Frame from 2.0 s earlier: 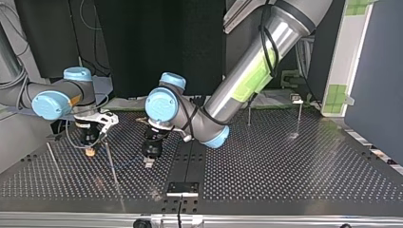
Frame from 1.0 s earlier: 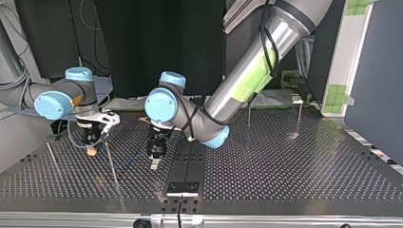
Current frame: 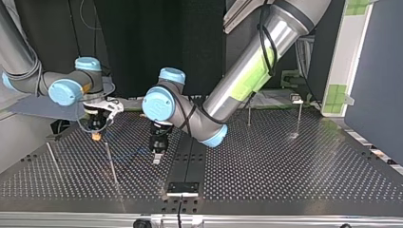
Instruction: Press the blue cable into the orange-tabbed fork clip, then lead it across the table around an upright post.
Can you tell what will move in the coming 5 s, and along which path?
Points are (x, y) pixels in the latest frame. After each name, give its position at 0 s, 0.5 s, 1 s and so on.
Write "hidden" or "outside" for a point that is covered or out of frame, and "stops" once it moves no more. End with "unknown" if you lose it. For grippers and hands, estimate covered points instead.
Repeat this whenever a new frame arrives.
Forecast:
blue cable: (123, 154) (121, 151) (119, 145) (118, 139) (119, 133) (119, 128) (121, 122) (127, 120) (133, 121) (139, 122) (146, 124)
robot's right gripper: (99, 133) (101, 123) (106, 113) (108, 102) (114, 93) (119, 80) (126, 67) (119, 71) (116, 74) (111, 84) (109, 85)

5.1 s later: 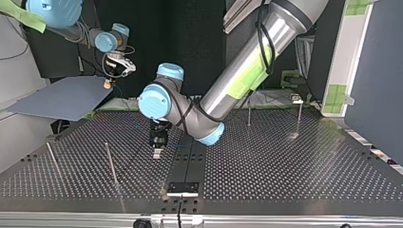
robot's left gripper: (157, 152) (157, 151) (160, 150) (165, 148) (163, 145) (163, 144) (158, 144) (146, 145) (136, 147) (130, 140) (136, 142)

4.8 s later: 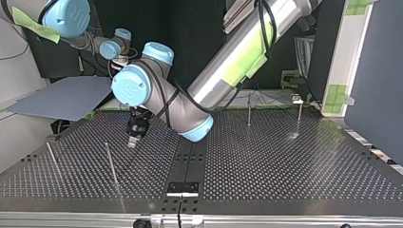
blue cable: (144, 122) (144, 123) (144, 123) (144, 123) (144, 124) (143, 124) (140, 123) (139, 122) (141, 122) (145, 120) (148, 114)
robot's left gripper: (135, 141) (136, 146) (136, 146) (135, 147) (135, 148) (134, 148) (125, 145) (119, 141) (125, 142) (134, 144) (140, 143)

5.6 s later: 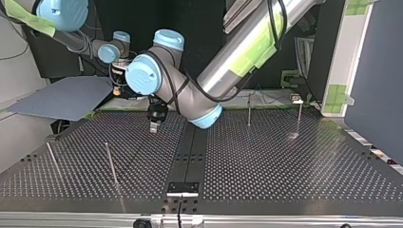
blue cable: (151, 108) (148, 104) (145, 100) (142, 96) (137, 96) (134, 101) (135, 123) (137, 125) (138, 127) stops
robot's left gripper: (156, 127) (166, 119) (171, 115) (171, 116) (171, 116) (172, 115) (171, 113) (166, 112) (167, 116) (161, 120) (155, 118)
robot's right gripper: (118, 90) (113, 98) (104, 110) (91, 123) (76, 129) (60, 132) (55, 137) (64, 141) (70, 141) (79, 141) (86, 141)

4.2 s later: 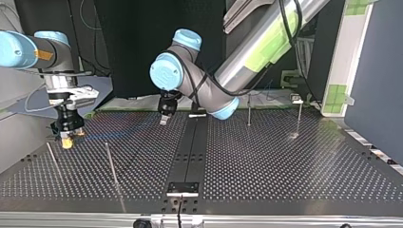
blue cable: (139, 128) (141, 127) (141, 127) (142, 127) (142, 127) (144, 128) (143, 129) (141, 131) (140, 133) (140, 140) (139, 149)
robot's left gripper: (164, 119) (158, 118) (156, 120) (153, 128) (157, 131) (163, 136) (167, 138) (149, 145) (149, 143) (154, 148) (152, 163)
robot's right gripper: (73, 141) (83, 141) (88, 141) (94, 140) (97, 140) (98, 140) (99, 139) (99, 140) (100, 139) (95, 141) (84, 147)

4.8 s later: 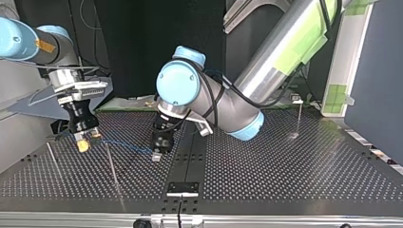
blue cable: (141, 148) (136, 150) (131, 151) (127, 152) (126, 151) (127, 150) (129, 149) (130, 147) (131, 152) (132, 156) (133, 157)
robot's left gripper: (156, 160) (144, 168) (135, 171) (131, 165) (134, 160) (135, 156) (139, 151) (142, 151) (149, 154) (152, 154) (153, 152)
robot's right gripper: (89, 144) (73, 151) (59, 161) (55, 160) (50, 158) (56, 155) (78, 146) (93, 134) (102, 125) (106, 121) (110, 114)

